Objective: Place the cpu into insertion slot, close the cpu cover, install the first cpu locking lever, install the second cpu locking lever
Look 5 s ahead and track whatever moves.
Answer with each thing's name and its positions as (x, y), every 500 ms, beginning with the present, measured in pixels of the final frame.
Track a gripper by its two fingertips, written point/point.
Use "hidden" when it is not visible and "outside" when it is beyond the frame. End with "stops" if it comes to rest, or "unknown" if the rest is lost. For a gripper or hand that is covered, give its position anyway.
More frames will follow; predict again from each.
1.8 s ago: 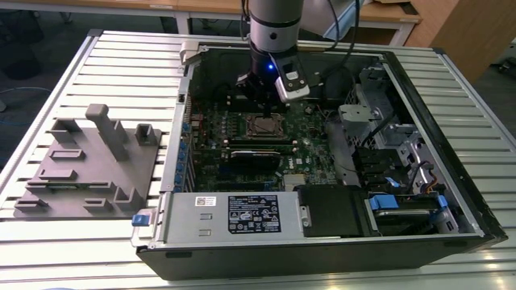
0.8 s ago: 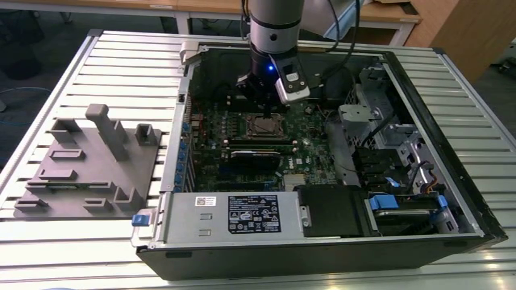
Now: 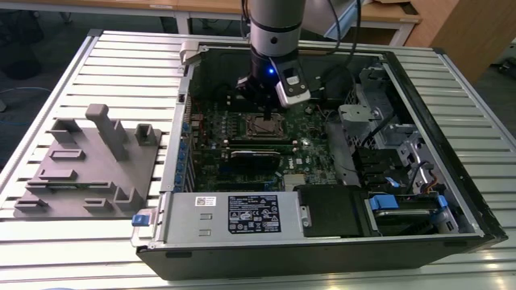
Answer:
gripper: (267, 118)/(267, 118) (267, 120)/(267, 120) (268, 122)/(267, 122) (268, 123)/(267, 123) (268, 124)/(267, 124) (268, 125)/(268, 124) (268, 126)/(268, 126) stops

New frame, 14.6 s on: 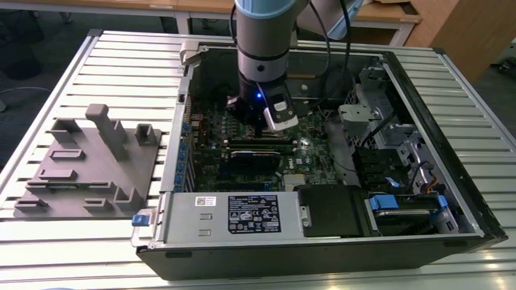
gripper: (258, 136)/(258, 136) (258, 136)/(258, 136) (258, 137)/(258, 137) (258, 137)/(257, 137) (256, 138)/(256, 138) (254, 138)/(254, 138) (254, 139)/(253, 139) (253, 140)/(252, 140) stops

